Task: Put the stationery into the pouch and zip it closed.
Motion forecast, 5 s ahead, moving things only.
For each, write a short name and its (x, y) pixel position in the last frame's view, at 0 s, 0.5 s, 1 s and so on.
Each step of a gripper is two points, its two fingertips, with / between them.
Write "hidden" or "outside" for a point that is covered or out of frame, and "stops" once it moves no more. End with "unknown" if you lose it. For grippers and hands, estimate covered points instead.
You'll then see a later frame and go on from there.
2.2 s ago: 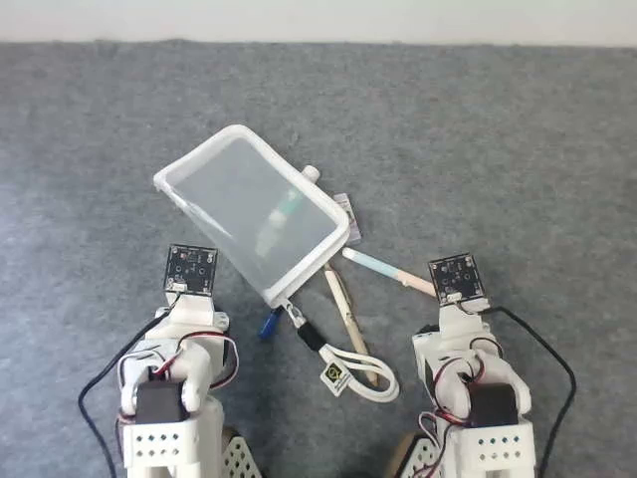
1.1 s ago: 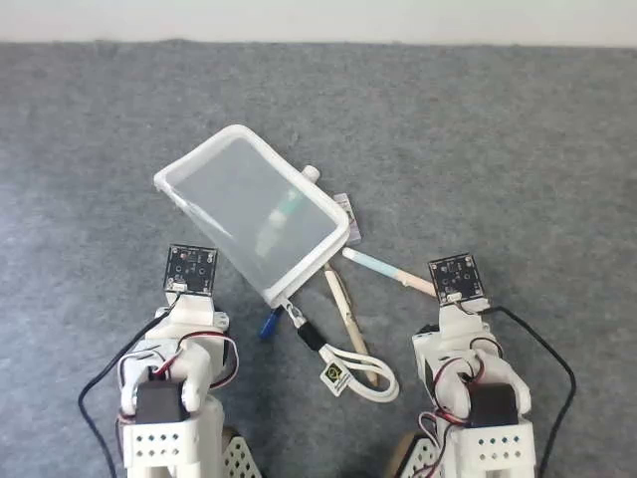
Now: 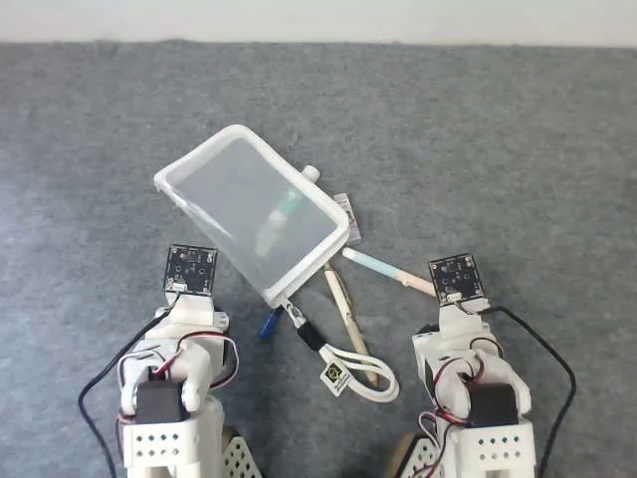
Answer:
left gripper: (199, 293)/(206, 294) (190, 289)/(197, 290) (169, 288)/(176, 288) (170, 288)/(177, 288) (171, 288)/(178, 288) (165, 288)/(172, 288) (156, 289)/(163, 288) (156, 289)/(163, 288) (156, 289)/(163, 288) (156, 289)/(163, 288) (154, 286)/(173, 286)
right gripper: (430, 324)/(437, 322) (431, 315)/(438, 312) (433, 292)/(440, 288) (388, 292)/(395, 287) (342, 293)/(349, 286) (318, 307)/(332, 293) (299, 325)/(320, 303) (299, 336)/(323, 312) (299, 336)/(320, 317) (301, 332)/(313, 321) (294, 311)/(303, 303)

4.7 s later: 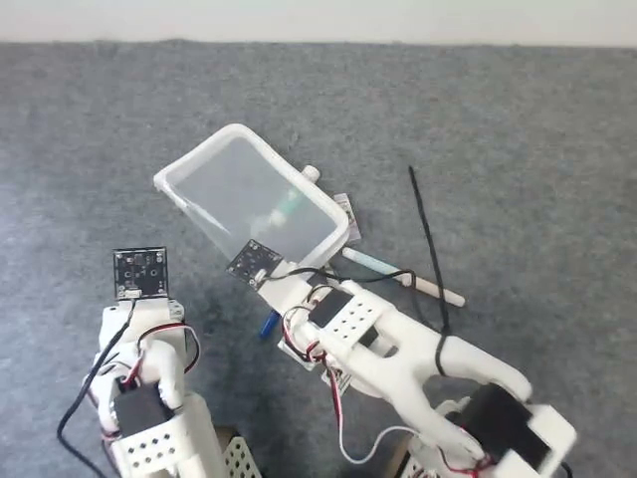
translucent white zipper pouch: (253, 211) (252, 208) (253, 203) (254, 201) (254, 200) (253, 200) (245, 194) (243, 196) (238, 199) (234, 202) (251, 206)
left gripper: (156, 289)/(163, 288) (153, 285)/(180, 284) (166, 266)/(222, 262) (190, 259)/(256, 261) (203, 260)/(268, 266) (210, 262)/(275, 272) (194, 254)/(246, 255) (193, 254)/(210, 254) (180, 256)/(192, 256) (166, 258)/(175, 258) (160, 259)/(208, 258)
right gripper: (303, 331)/(312, 322) (288, 298)/(297, 290) (284, 279)/(293, 272) (283, 272)/(292, 265) (283, 271)/(292, 264) (283, 271)/(292, 264) (282, 271)/(291, 264) (284, 270)/(293, 263) (301, 261)/(310, 254) (318, 253)/(327, 246) (325, 260)/(334, 253)

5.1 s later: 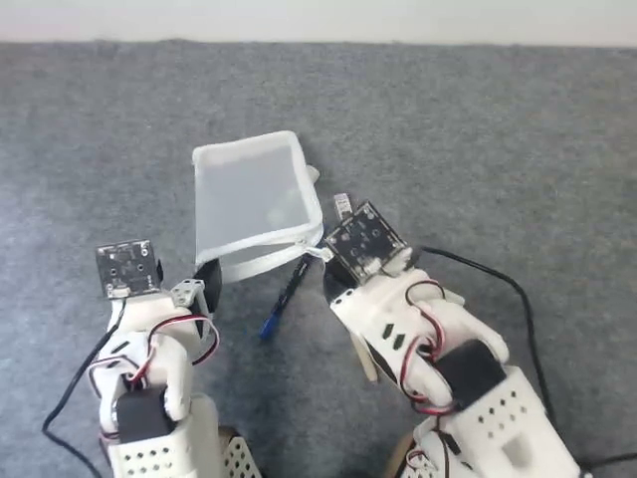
translucent white zipper pouch: (256, 206) (263, 216) (244, 227) (225, 237) (221, 239) (221, 239) (221, 239) (221, 239) (219, 238) (221, 236) (231, 237)
pastel blue and pink pen: (403, 277) (403, 277) (403, 277) (403, 277) hidden hidden hidden hidden (394, 287) stops
left gripper: (159, 260)/(217, 258) (171, 260)/(225, 269) (164, 268)/(196, 273) (157, 275)/(168, 276) (155, 277)/(162, 277) (155, 277)/(162, 277) (155, 277)/(162, 277) (155, 277)/(162, 277) (153, 274)/(160, 274) (151, 260)/(158, 260) (155, 237)/(162, 237)
right gripper: (326, 262)/(335, 255) (322, 278)/(332, 270) (332, 276)/(351, 262) (341, 275)/(370, 254) (345, 273)/(376, 252) (348, 271)/(379, 250) (350, 269)/(381, 249) (357, 272)/(381, 253) (362, 270)/(376, 257) stops

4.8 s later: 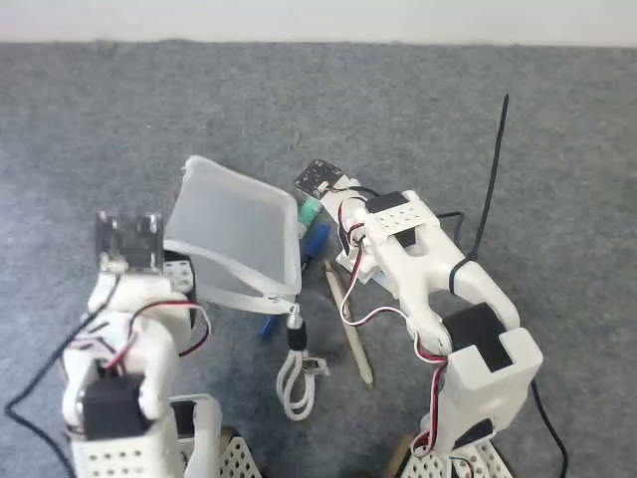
translucent white zipper pouch: (232, 237) (230, 237) (229, 217) (228, 198) (227, 186) stops
pastel blue and pink pen: (394, 287) (394, 287) (393, 285) (393, 283) (395, 280) (402, 277) (393, 262) (351, 238) (317, 203) (286, 166) (260, 151)
left gripper: (156, 245)/(163, 245) (152, 226)/(159, 226) (153, 208)/(160, 207) (155, 191)/(161, 189) (155, 181)/(161, 178) stops
right gripper: (363, 268)/(372, 259) (363, 268)/(372, 259) (364, 264)/(373, 256) (364, 261)/(375, 253) (368, 252)/(379, 244) (377, 234)/(390, 227) (372, 211)/(391, 208) (330, 198)/(354, 194) (301, 171)/(329, 165) (277, 139)/(308, 133) (251, 126)/(280, 120)

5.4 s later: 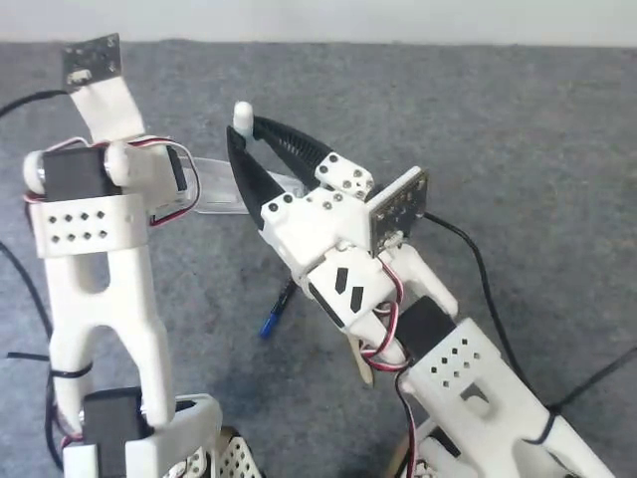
translucent white zipper pouch: (227, 187) (227, 187) (203, 188) (179, 190) (163, 190) stops
pastel blue and pink pen: (243, 151) (231, 189) (208, 193) (185, 198) (170, 200) stops
left gripper: (155, 182)/(161, 179) (155, 182)/(161, 179) (132, 187)/(137, 184) (108, 192)/(114, 188) (92, 196)/(98, 192) stops
right gripper: (230, 126)/(254, 122) (221, 176)/(243, 166) (245, 177)/(273, 162) (268, 178)/(303, 159) (294, 185)/(331, 164) (322, 202)/(356, 183) (328, 209)/(360, 193) (333, 215)/(362, 201) (333, 215)/(361, 202) (335, 215)/(358, 204) (340, 213)/(355, 207)

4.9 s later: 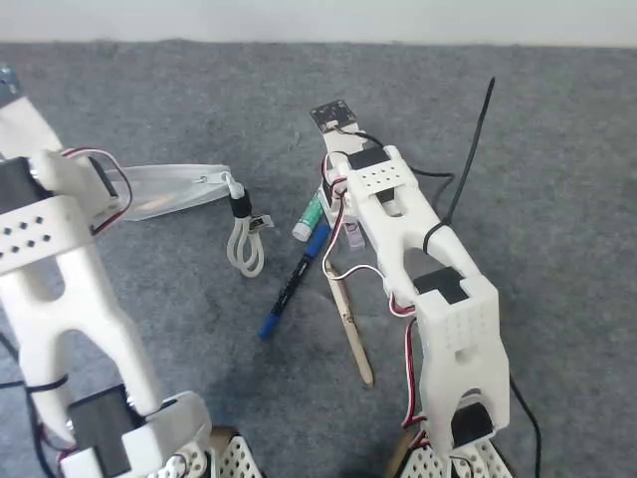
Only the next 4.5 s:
translucent white zipper pouch: (159, 191) (160, 195) (167, 194) (186, 190) (192, 188) stops
pastel blue and pink pen: (166, 201) (166, 202) (172, 200) (188, 195) (194, 193) stops
small lilac rectangular eraser: (350, 223) (353, 222) (341, 226) (319, 239) (304, 245) (285, 238) (266, 216) (254, 191) (231, 174) (200, 164)
left gripper: (88, 197)/(94, 193) (89, 201)/(95, 197) (98, 200)/(104, 196) (115, 194)/(121, 190) (122, 191)/(128, 187) stops
right gripper: (338, 213)/(353, 207) (341, 212)/(356, 206) (329, 218)/(344, 211) (305, 236)/(322, 226) (288, 245)/(308, 233) (267, 237)/(291, 224) (249, 214)/(276, 203) (236, 190)/(266, 180) (212, 171)/(243, 161) (181, 160)/(212, 150)

